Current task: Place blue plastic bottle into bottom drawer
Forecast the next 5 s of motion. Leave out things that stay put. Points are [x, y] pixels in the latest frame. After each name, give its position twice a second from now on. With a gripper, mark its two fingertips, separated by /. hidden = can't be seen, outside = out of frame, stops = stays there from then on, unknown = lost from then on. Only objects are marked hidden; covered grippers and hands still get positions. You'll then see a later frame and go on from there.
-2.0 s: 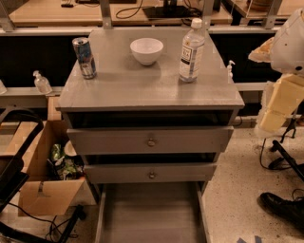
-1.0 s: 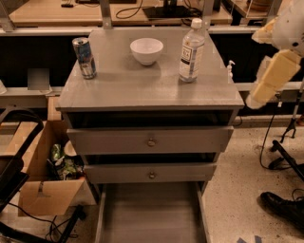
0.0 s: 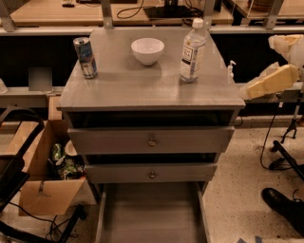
white gripper with yellow fingers: [241, 94]/[270, 41] [238, 85]/[273, 32] [229, 79]/[266, 34] [218, 70]/[257, 36] [209, 63]/[244, 35] [200, 55]/[232, 35] [190, 53]/[219, 36] [183, 54]/[211, 37] [181, 50]/[196, 40] [180, 50]/[190, 42] [182, 45]/[192, 36]

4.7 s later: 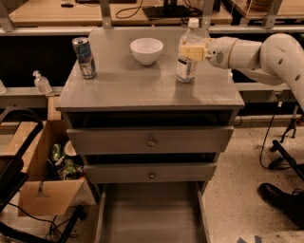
clear plastic bottle with white cap: [189, 53] [192, 44] [197, 43] [204, 47] [211, 73] [218, 90] [210, 107] [196, 131] [182, 168] [179, 170] [163, 179]
white gripper with yellow fingers: [180, 50]/[190, 42] [183, 42]/[193, 33] [188, 43]/[198, 33] [194, 49]/[205, 36] [201, 78]/[213, 60] [208, 96]/[220, 78] [200, 113]/[213, 95] [187, 137]/[199, 120] [177, 175]/[187, 158] [172, 176]/[183, 159] [157, 186]/[164, 167]

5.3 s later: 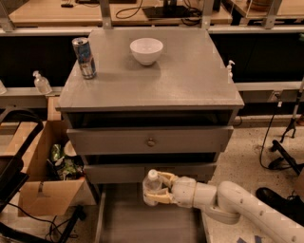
clear plastic bottle with white cap: [152, 188] [145, 196] [138, 204] [132, 211] [129, 214] [131, 215] [135, 216] [137, 219] stops
white gripper with yellow fingers: [146, 196]/[150, 176] [140, 204]/[143, 185] [133, 213]/[135, 193] [127, 220]/[129, 201] [125, 222]/[127, 203] [127, 223]/[128, 204] [131, 225]/[132, 207] [133, 228]/[134, 209] [133, 228]/[135, 210] [133, 230]/[136, 208] [135, 236]/[139, 203]

